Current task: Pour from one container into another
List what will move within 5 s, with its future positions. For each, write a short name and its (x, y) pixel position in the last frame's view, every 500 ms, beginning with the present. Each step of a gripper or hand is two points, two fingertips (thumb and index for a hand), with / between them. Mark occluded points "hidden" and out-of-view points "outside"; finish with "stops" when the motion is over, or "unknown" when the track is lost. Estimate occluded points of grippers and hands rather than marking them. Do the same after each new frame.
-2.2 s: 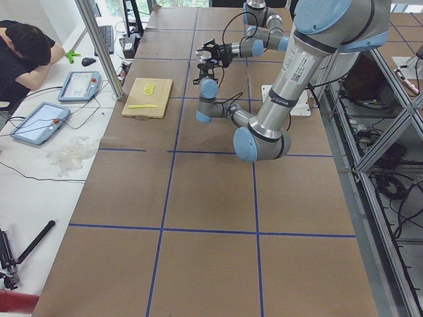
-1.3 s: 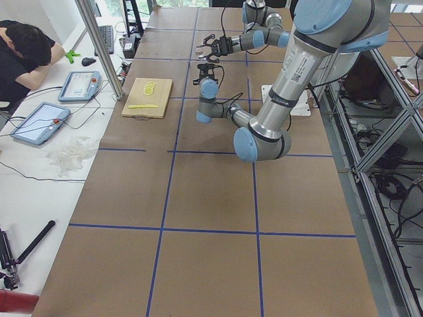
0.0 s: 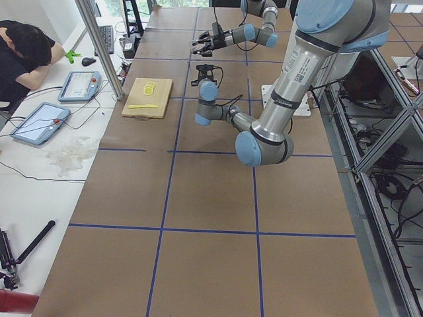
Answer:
metal jigger: (200, 72) (201, 89) (201, 106) (203, 122) (210, 129) (216, 136) (222, 143) (226, 149) stops
robot's left gripper: (201, 82)/(204, 82) (196, 89)/(199, 89) (193, 109)/(197, 108) (202, 127)/(206, 126) (206, 131)/(210, 129) (215, 136)/(218, 133) (222, 143)/(224, 140) (223, 152)/(225, 149) (223, 153)/(225, 150) (224, 151)/(226, 148) (224, 149)/(226, 146)

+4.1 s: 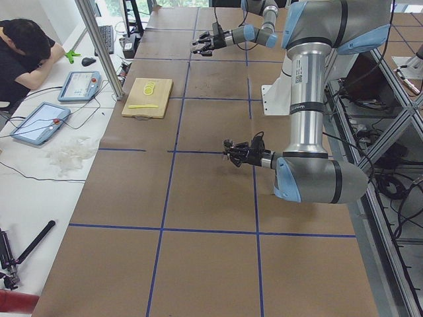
metal jigger: (227, 151) (227, 149) (226, 148) (224, 147) (220, 148) (219, 147) (218, 146) (217, 146) (216, 147) stops
human hand on the left: (54, 46)/(56, 44) (54, 46)/(56, 44) (54, 46)/(56, 44) (54, 46)/(56, 44) (54, 46)/(56, 44) (54, 46)/(56, 43) (53, 46)/(56, 43) (52, 46)/(55, 43) (49, 44)/(52, 41) (45, 42)/(48, 37) (41, 39)/(44, 33)
robot's left gripper: (223, 152)/(225, 149) (224, 151)/(226, 148) (224, 149)/(226, 146) (220, 148)/(222, 146) (216, 150)/(218, 148) (213, 149)/(216, 147) (214, 149)/(217, 146) (214, 148)/(217, 145) (214, 149)/(216, 146) stops

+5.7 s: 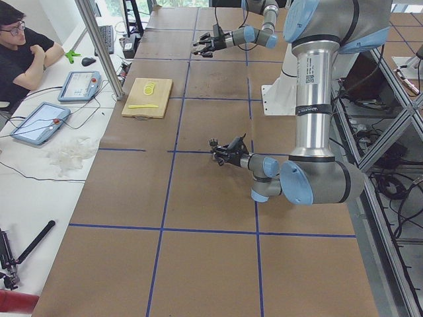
human hand on the left: (32, 50)/(35, 45) (30, 57)/(34, 54) stops
robot's left gripper: (211, 151)/(213, 149) (211, 151)/(214, 149) (211, 151)/(214, 148) (211, 151)/(214, 148) (211, 151)/(214, 149) (211, 151)/(214, 149) (211, 151)/(214, 149) (212, 152)/(214, 149) (211, 153)/(215, 148) (210, 154)/(217, 146) (208, 151)/(218, 140)

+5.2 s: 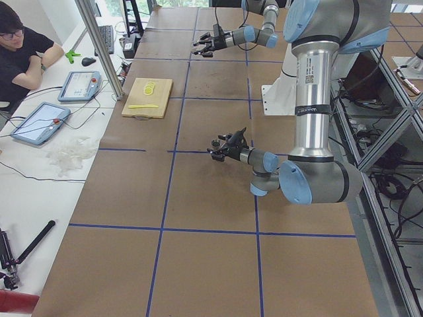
human hand on the left: (30, 58)/(34, 55) (30, 58)/(34, 55) (30, 58)/(34, 55) (24, 52)/(28, 48) (12, 41)/(15, 34) outside outside outside outside (9, 38)/(2, 28) (10, 38)/(3, 30)
robot's left gripper: (208, 150)/(218, 138) (205, 146)/(216, 134) (196, 147)/(209, 137) (179, 162)/(195, 153) (167, 181)/(182, 169) (161, 200)/(175, 187) (170, 230)/(181, 213) (188, 241)/(195, 220) (188, 245)/(188, 221) (183, 239)/(183, 214) (182, 239)/(182, 214)

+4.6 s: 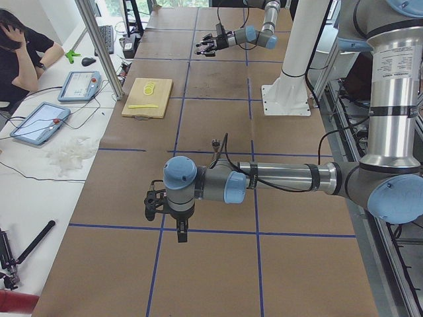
clear glass cup: (198, 48) (201, 46) (204, 45) (207, 48) (209, 51) (211, 52) (214, 53) stops
robot's right gripper: (195, 53)/(195, 46) (199, 48)/(198, 42) (201, 50)/(201, 45) (203, 53)/(203, 48) (206, 56)/(206, 51) (209, 55)/(208, 51) (212, 57)/(211, 53) stops

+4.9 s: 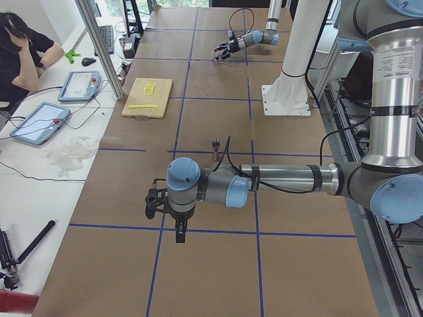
robot's left gripper: (181, 238)/(183, 214) (181, 238)/(182, 214) (180, 238)/(182, 213) (180, 237)/(182, 213) (180, 237)/(182, 213) (180, 237)/(182, 212) (179, 236)/(182, 212) (180, 236)/(182, 212) (182, 233)/(184, 209) (189, 236)/(191, 211) (195, 235)/(199, 211)
robot's right gripper: (214, 59)/(213, 52) (213, 56)/(212, 49) (208, 52)/(207, 44) (199, 46)/(198, 37) (195, 31)/(193, 22) (200, 12)/(197, 4) (207, 8)/(205, 1) (215, 11)/(215, 5) (218, 12)/(218, 6) (221, 12)/(221, 6) (225, 9)/(225, 3)

